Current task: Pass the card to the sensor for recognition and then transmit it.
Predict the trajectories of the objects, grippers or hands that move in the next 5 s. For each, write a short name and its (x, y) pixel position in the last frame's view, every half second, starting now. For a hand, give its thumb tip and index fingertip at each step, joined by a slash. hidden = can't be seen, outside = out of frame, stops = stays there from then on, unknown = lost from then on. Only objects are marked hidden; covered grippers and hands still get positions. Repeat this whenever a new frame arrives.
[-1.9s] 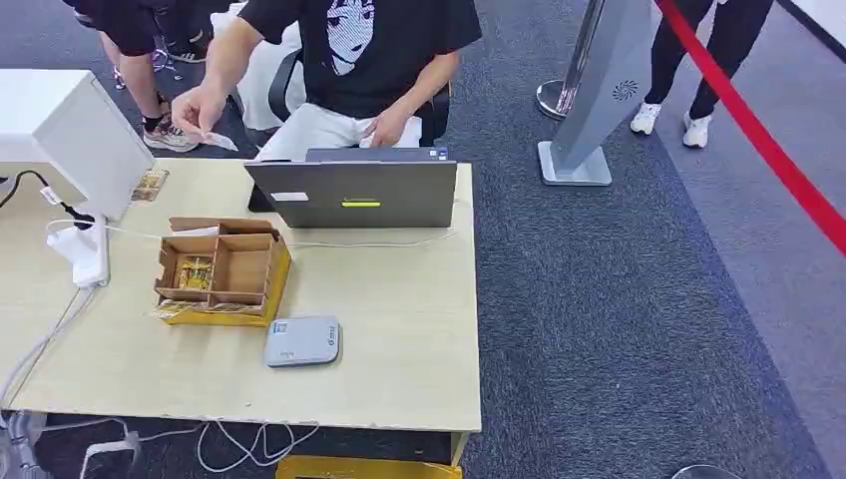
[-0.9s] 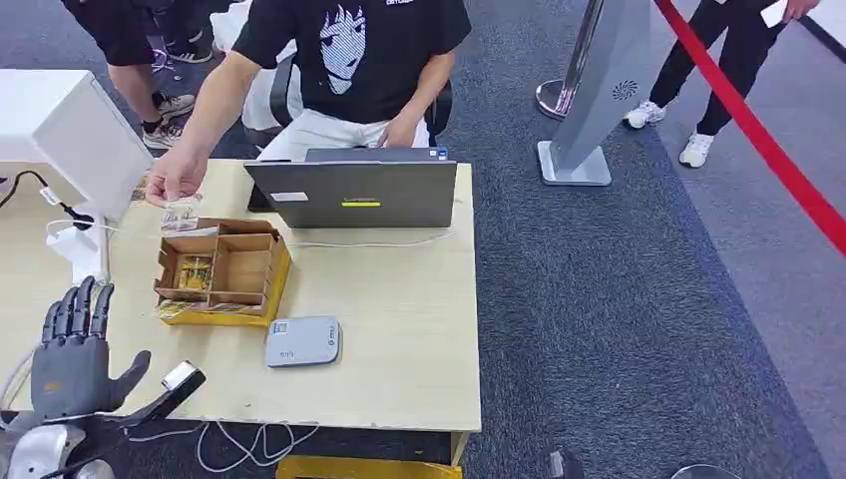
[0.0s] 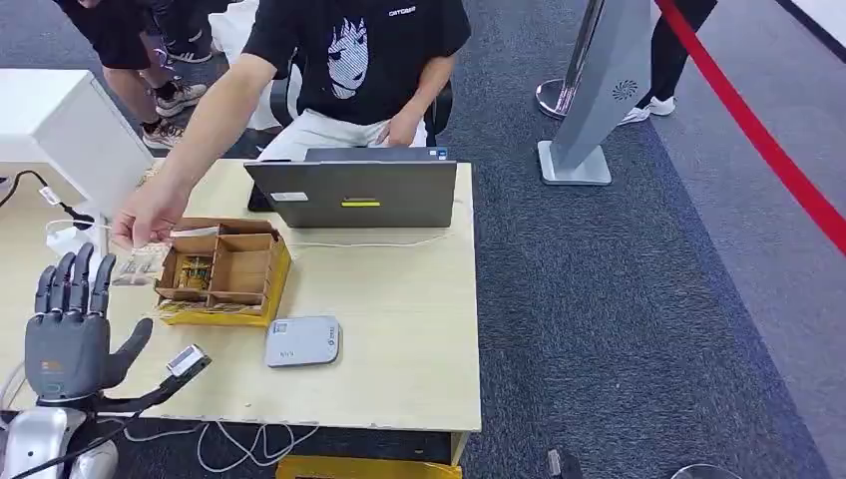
pale printed card: (139, 265) (136, 302) (133, 283) (128, 278) (203, 307) (299, 344) (288, 351) (286, 354) (283, 341) (268, 294) (171, 262)
left robot hand: (148, 320)/(111, 255) (143, 315)/(114, 230) (136, 294)/(128, 265) (137, 279)/(134, 267) (210, 311)/(210, 297) (301, 353)/(304, 335) (292, 362)/(296, 346) (283, 363)/(287, 347) (282, 349)/(287, 333) (268, 300)/(272, 284) (173, 268)/(172, 255)
human hand on the left: (140, 242)/(128, 247) (135, 275)/(124, 281) (127, 264)/(113, 265) (149, 195)/(130, 206) (255, 129)/(248, 131) (379, 66)/(389, 54) (354, 72)/(364, 61) (289, 84)/(295, 80) (258, 97)/(251, 106) (246, 98)/(238, 107) (189, 200)/(180, 231)
human hand on the right: (379, 139)/(387, 151) (381, 140)/(389, 151) (379, 139)/(388, 151) (424, 105)/(437, 122) (430, 89)/(446, 105) (423, 79)/(443, 93) (413, 91)/(428, 106) (410, 96)/(420, 107) stops

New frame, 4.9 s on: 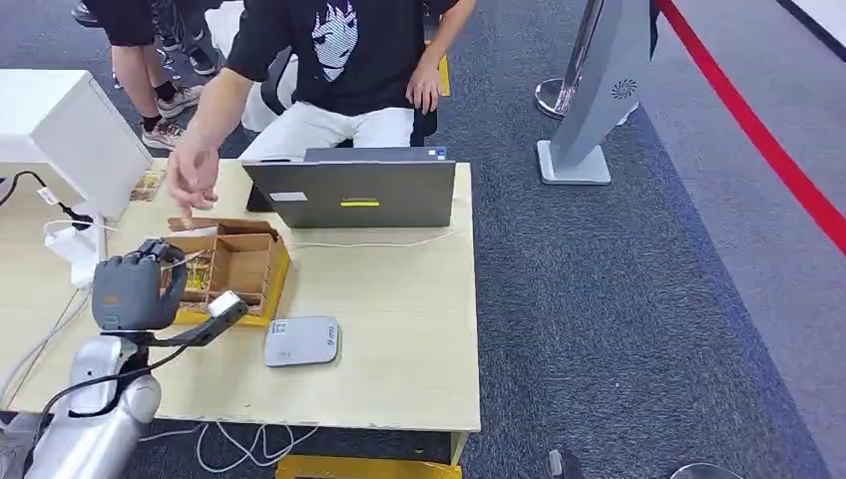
pale printed card: (180, 259) (135, 274) (157, 226) (190, 170) (203, 193) stops
yellow printed card: (235, 308) (235, 308) (235, 308) (235, 308) (235, 308) (235, 308) (234, 306) (232, 303) (231, 300) (227, 299) (225, 409)
left robot hand: (181, 266)/(180, 253) (143, 275)/(141, 265) (165, 279)/(142, 239) (220, 306)/(187, 236) (258, 340)/(255, 271) (230, 337)/(233, 273) (223, 326)/(226, 272) (217, 314)/(221, 276) (211, 301)/(216, 281) (205, 267)/(209, 253) (185, 224)/(193, 212)
human hand on the left: (198, 189)/(186, 222) (151, 245)/(156, 263) (147, 185)/(154, 218) (172, 173)/(171, 185) (194, 198)/(183, 209) (192, 198)/(182, 210) (195, 202)/(182, 215) (205, 213)/(191, 225) (214, 225)/(200, 234) stops

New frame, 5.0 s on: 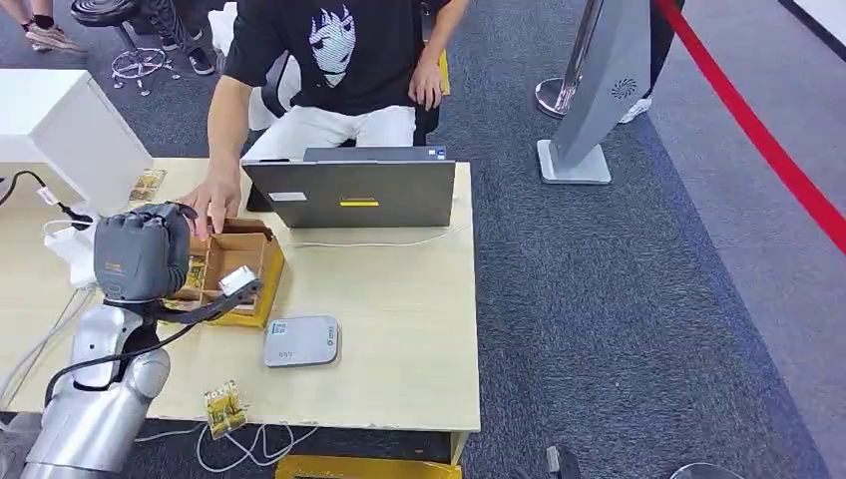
yellow printed card: (225, 409) (234, 449) hidden hidden hidden hidden hidden hidden hidden hidden hidden
yellow printed card: (173, 306) hidden hidden (189, 315) (191, 316) (191, 317) (190, 318) (189, 318) (189, 318) (188, 317) (175, 292)
yellow cardboard box with dividers: (215, 273) (215, 273) (224, 273) (233, 273) stops
left robot hand: (185, 224)/(193, 212) (217, 265)/(208, 213) (224, 296)/(212, 237) (231, 327)/(217, 260) (211, 345)/(203, 277) (178, 357)/(178, 290) (182, 353)/(182, 286) (191, 345)/(190, 279) (187, 340)/(186, 280) (184, 328)/(185, 297) (173, 298)/(174, 285)
human hand on the left: (218, 229)/(204, 238) (218, 229)/(202, 237) (227, 230)/(213, 239) (236, 230)/(224, 240) (243, 235)/(231, 244) (240, 237)/(228, 246) (238, 238)/(226, 247) (237, 238)/(224, 247) (227, 230)/(213, 239) (189, 207)/(176, 219) (180, 202)/(168, 215)

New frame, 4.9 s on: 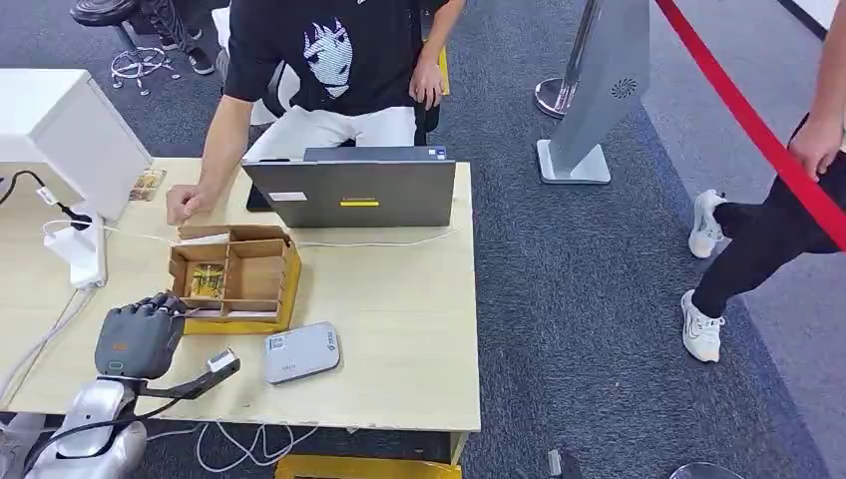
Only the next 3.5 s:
pale printed card: (202, 193) (202, 193) (202, 193) (202, 193) (207, 177) (212, 161) (220, 261) (235, 303)
yellow printed card: (184, 312) (140, 212) (128, 205) (132, 157) (171, 148) (210, 139) (222, 257) (235, 303)
left robot hand: (180, 319)/(182, 306) (144, 214)/(139, 202) (128, 212)/(126, 200) (144, 234)/(79, 181) outside outside outside outside
human hand on the left: (189, 208)/(178, 220) (143, 181)/(124, 195) (139, 193)/(128, 200) (137, 153)/(111, 161) (174, 146)/(156, 159) (210, 139)/(200, 157) (213, 246)/(214, 261) (234, 296)/(219, 314)

